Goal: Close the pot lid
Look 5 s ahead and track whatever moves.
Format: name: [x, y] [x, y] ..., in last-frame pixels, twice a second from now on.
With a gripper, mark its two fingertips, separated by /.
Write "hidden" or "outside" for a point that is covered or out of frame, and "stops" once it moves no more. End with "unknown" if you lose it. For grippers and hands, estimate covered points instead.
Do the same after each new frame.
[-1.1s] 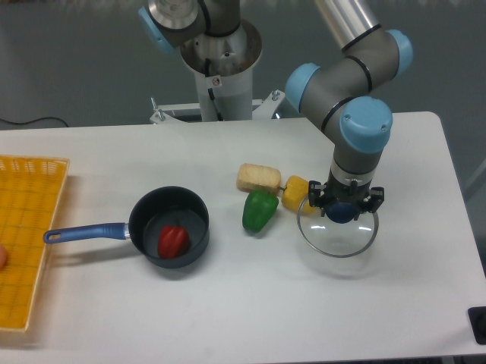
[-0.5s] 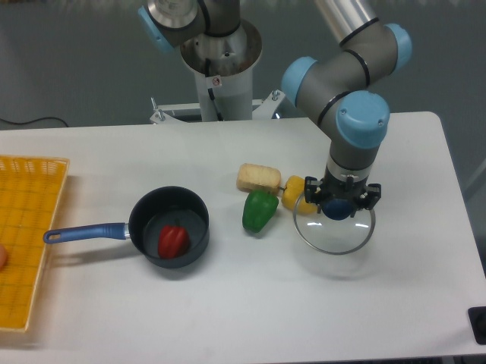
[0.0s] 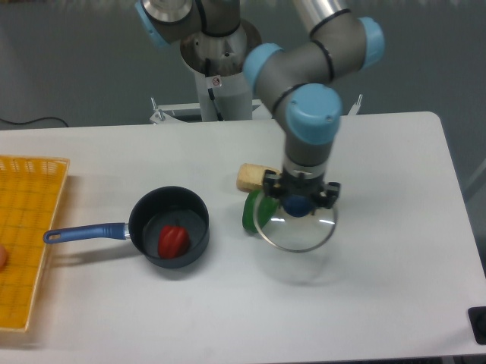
glass pot lid with blue knob: [295, 218] [256, 220] [223, 222] [194, 223] [178, 219] [168, 213] [163, 215] [163, 216] [166, 217] stops
gripper: [306, 211]/[288, 208] [263, 214]/[245, 210] [233, 217]/[216, 212] [200, 219]/[183, 215] [183, 215]/[166, 211] [174, 211]/[158, 206] [168, 213]/[152, 208] [168, 214]/[152, 210] [171, 215]/[155, 211] [172, 216]/[156, 212] [174, 218]/[158, 213]

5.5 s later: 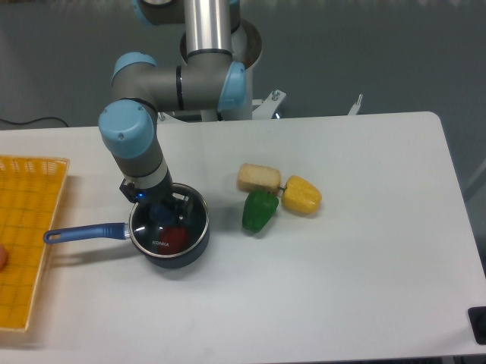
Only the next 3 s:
gripper: [174, 218]/[158, 214] [174, 219]/[158, 215] [175, 219]/[157, 215] [182, 220]/[149, 211] [186, 218]/[147, 208] [213, 209]/[174, 195] [281, 187]/[245, 163]

